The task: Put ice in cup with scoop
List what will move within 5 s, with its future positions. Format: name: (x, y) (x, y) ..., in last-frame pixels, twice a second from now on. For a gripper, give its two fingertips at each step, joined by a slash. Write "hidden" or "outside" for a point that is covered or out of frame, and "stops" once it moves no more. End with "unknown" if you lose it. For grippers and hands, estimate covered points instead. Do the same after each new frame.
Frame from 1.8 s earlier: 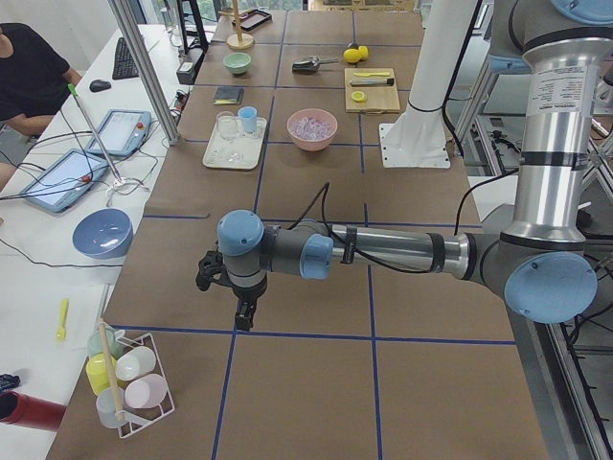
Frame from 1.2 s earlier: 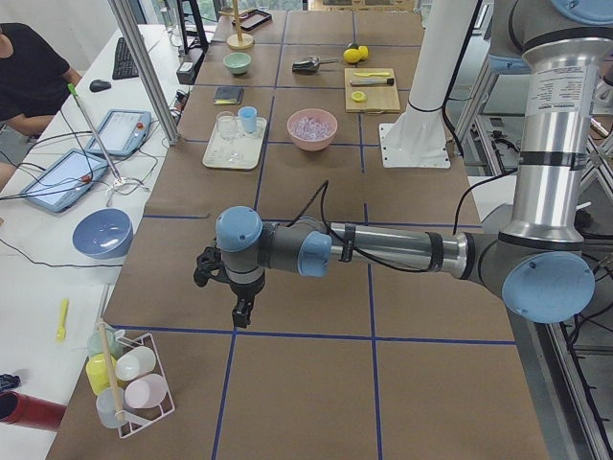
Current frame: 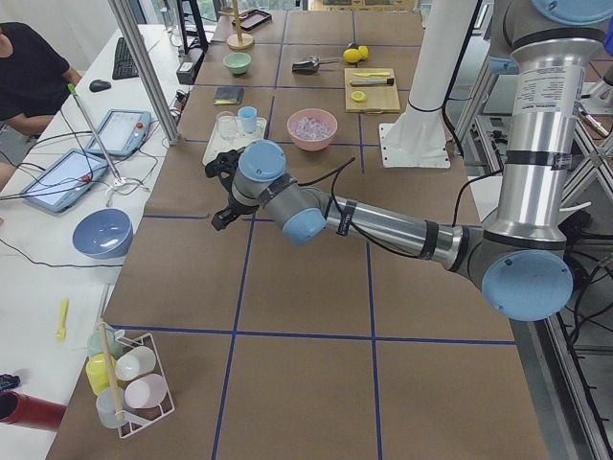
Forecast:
metal scoop: (310, 65) (310, 65) (310, 65) (310, 65) (310, 65) (310, 65) (310, 65) (310, 65) (310, 63) (304, 57) (298, 49)
robot's left gripper: (223, 226)/(250, 207) (244, 213)/(270, 199) (240, 195)/(266, 186) (251, 182)/(276, 175) (256, 175)/(281, 169) (257, 171)/(282, 165) (257, 170)/(281, 163) (256, 167)/(281, 161) (255, 165)/(280, 159) (256, 161)/(280, 155) (256, 157)/(280, 151)
robot's right gripper: (298, 8)/(299, 4) (297, 16)/(298, 12) (298, 22)/(299, 17) (302, 34)/(303, 27) (313, 53)/(315, 45) (324, 60)/(325, 51) (329, 68)/(330, 58) (328, 70)/(329, 63) (328, 68)/(328, 65) (321, 57)/(321, 55) (316, 54)/(315, 52)

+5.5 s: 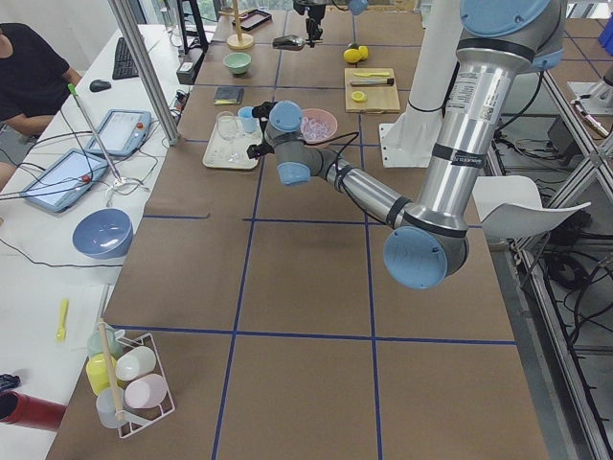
metal scoop: (292, 42) (290, 43) (287, 44) (287, 46) (293, 52) (299, 59) (306, 68) (307, 73) (305, 76) (304, 79) (306, 86)
robot's left gripper: (256, 157)/(281, 150) (257, 158)/(281, 151) (258, 157)/(282, 151) (262, 156)/(286, 150) (278, 153)/(302, 147) (291, 157)/(313, 153) (300, 155)/(322, 154) stops
robot's right gripper: (312, 49)/(311, 47) (308, 45)/(306, 43) (305, 48)/(303, 46) (301, 44)/(297, 42) (306, 44)/(302, 43) (311, 46)/(307, 45) (315, 54)/(310, 53) (316, 58)/(312, 57) (315, 64)/(310, 63) stops

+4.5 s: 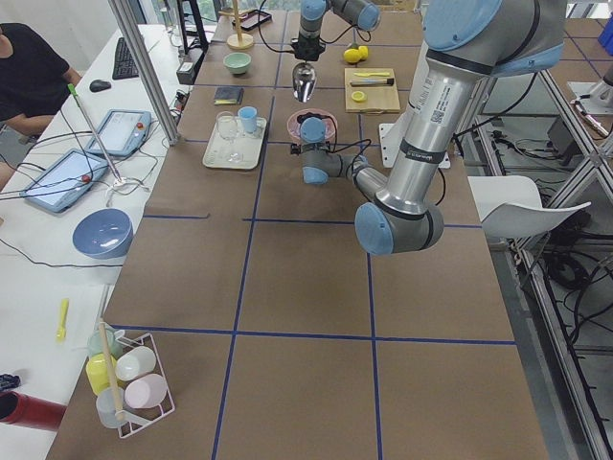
metal scoop: (304, 80) (306, 86) (311, 92) (315, 97) (316, 100) (317, 103) (318, 105) (318, 107) (318, 110) (318, 112) (318, 115)
robot's right gripper: (310, 59)/(305, 59) (311, 62)/(306, 61) (315, 64)/(310, 64) (316, 69)/(312, 69) (317, 71)/(312, 71) (318, 74)/(313, 74) (318, 76)/(313, 77) (319, 78)/(314, 78) (319, 79)/(314, 79) (318, 81)/(314, 82) (320, 85)/(315, 85)

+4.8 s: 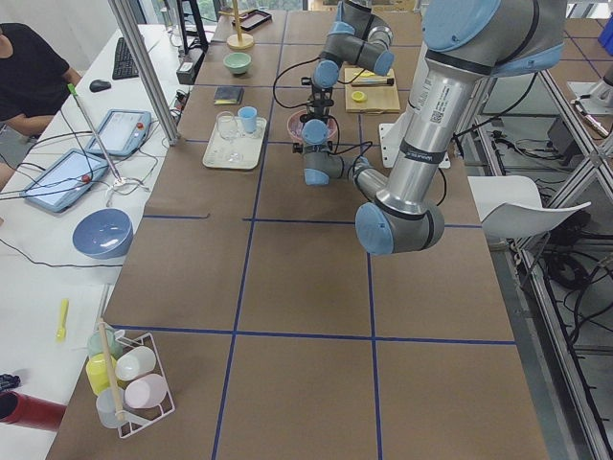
metal scoop: (318, 114) (317, 117) (316, 119) (313, 120) (311, 121) (306, 121) (303, 119) (300, 116) (299, 108) (299, 101) (293, 87)
clear ice cube: hidden hidden hidden hidden hidden hidden hidden (298, 119) (298, 111) (298, 103) (291, 89)
robot's right gripper: (319, 83)/(314, 84) (319, 89)/(315, 89) (317, 98)/(312, 98) (314, 104)/(309, 104) (312, 104)/(308, 104) (310, 108)/(305, 108) (307, 111)/(303, 110) (305, 108)/(301, 107) (307, 107)/(302, 106) (305, 101)/(301, 101) (301, 85)/(296, 85)

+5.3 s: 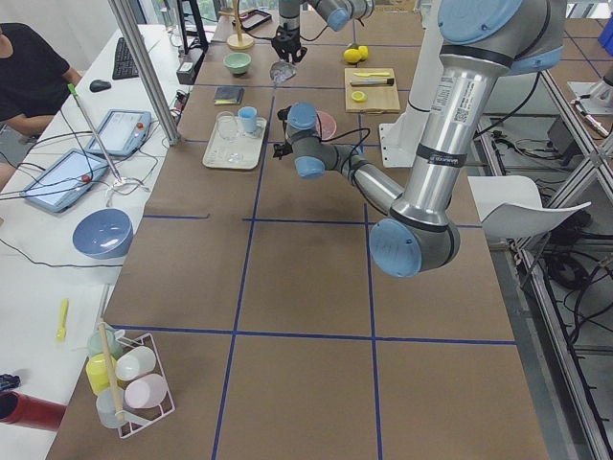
metal scoop: (283, 70) (273, 60) (263, 64) (256, 75) (262, 85) (264, 92) (259, 93) stops
clear ice cube: (281, 73) (270, 63) (259, 66) (253, 77) (259, 87) (261, 94) (256, 95) stops
robot's left gripper: (280, 157)/(304, 154) (265, 170)/(288, 161) (253, 180)/(276, 167) (241, 199)/(262, 184) (239, 208)/(260, 192) (240, 213)/(261, 197) stops
robot's right gripper: (294, 70)/(289, 69) (289, 58)/(285, 57) (284, 63)/(280, 61) (281, 76)/(278, 74) (289, 86)/(286, 85) (288, 87)/(285, 84) (282, 85)/(279, 83) (281, 81)/(278, 79) (279, 79)/(275, 77) (278, 78)/(274, 76) (277, 75)/(273, 72)

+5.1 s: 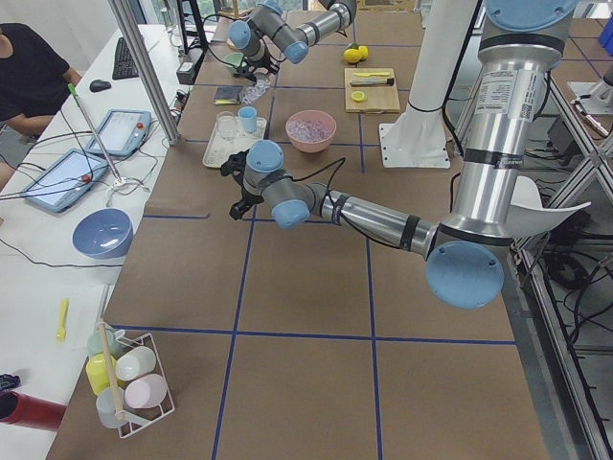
metal scoop: (257, 90) (257, 89) (257, 88) (256, 87) (257, 82) (258, 77) (259, 72) (260, 69) (260, 67) (260, 54) (259, 40)
clear ice cube: (255, 92) (254, 91) (254, 90) (253, 90) (261, 94) (274, 99) (286, 105) (292, 104) (295, 100) stops
robot's right gripper: (277, 74)/(273, 72) (277, 71)/(273, 69) (276, 68)/(272, 66) (274, 65)/(270, 63) (273, 62)/(268, 60) (271, 54)/(267, 52) (271, 45)/(267, 44) (271, 44)/(266, 43) (272, 44)/(268, 43) (275, 43)/(270, 41) (275, 32)/(271, 30)

